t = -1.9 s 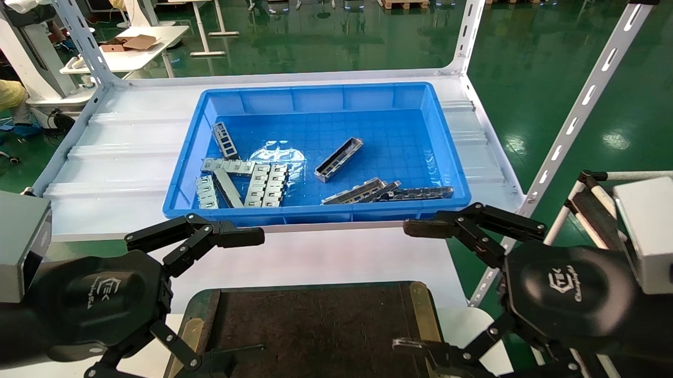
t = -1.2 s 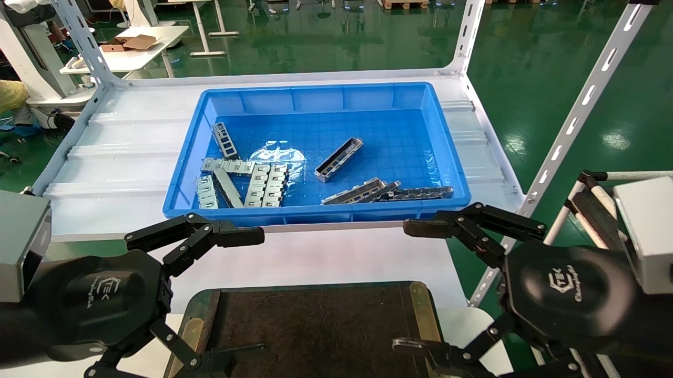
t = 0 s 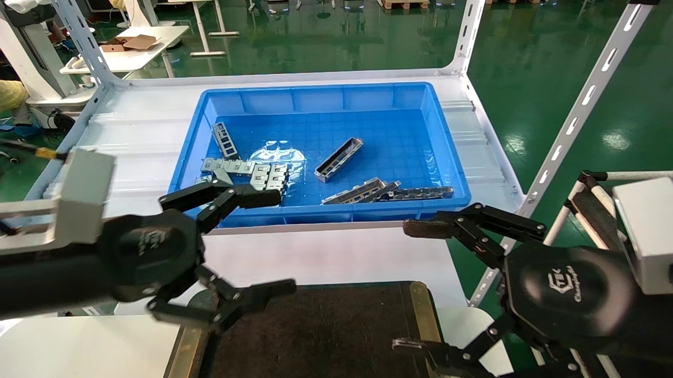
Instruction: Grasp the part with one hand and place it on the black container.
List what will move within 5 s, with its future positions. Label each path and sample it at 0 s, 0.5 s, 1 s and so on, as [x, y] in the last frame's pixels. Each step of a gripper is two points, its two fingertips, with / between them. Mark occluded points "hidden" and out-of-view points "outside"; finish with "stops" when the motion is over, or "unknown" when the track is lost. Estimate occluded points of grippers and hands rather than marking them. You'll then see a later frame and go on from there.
silver metal channel part: [339, 159] [339, 159] [339, 159] [339, 159] [339, 159] [339, 159] [340, 158] [325, 133] [352, 125] [386, 184] [399, 238]
robot's left gripper: [285, 276]/[274, 204] [331, 194]/[311, 147] [349, 153]/[324, 121] [339, 155]/[312, 128] [345, 173]/[319, 147] [338, 179]/[315, 157] [332, 176]/[318, 164] [320, 149]/[313, 143] [339, 147]/[332, 140] [363, 201]/[358, 191] [377, 283]/[372, 273]
robot's right gripper: [404, 347]/[404, 227] [404, 347]/[404, 227] [404, 347]/[404, 227] [404, 347]/[404, 227] [404, 347]/[404, 227] [399, 339]/[399, 231] [387, 314]/[388, 248] [381, 290]/[382, 268] [380, 282]/[381, 276] stops

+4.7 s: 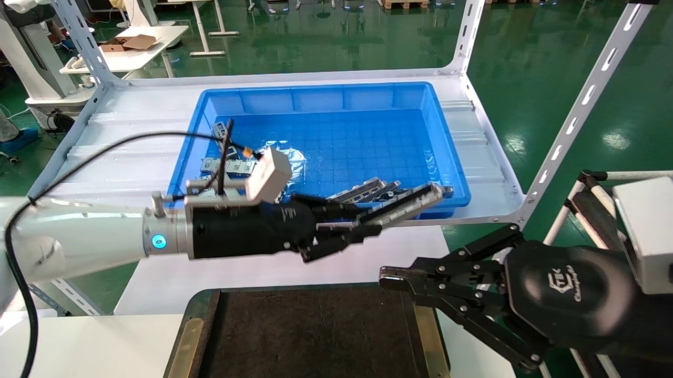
silver metal channel part: [400, 208] [399, 257] [399, 307] [384, 323] [360, 316] [358, 320] [348, 316] [347, 318] [349, 319] stops
robot's left gripper: [369, 232]/[365, 221] [380, 319]/[375, 308] [387, 362]/[380, 353] [373, 350]/[364, 345] [359, 344]/[350, 342] [358, 344]/[348, 344] [350, 340]/[341, 339] [349, 341]/[340, 341] [351, 337]/[340, 337] [363, 318]/[341, 316] [396, 332]/[364, 313]
robot's right gripper: [380, 282]/[381, 276] [380, 282]/[381, 276] [380, 282]/[381, 276] [380, 282]/[381, 276] [380, 282]/[381, 276] [380, 282]/[381, 276] [380, 282]/[381, 276] [380, 282]/[381, 276] [381, 288]/[381, 270] [385, 312]/[387, 250] [397, 337]/[398, 233]

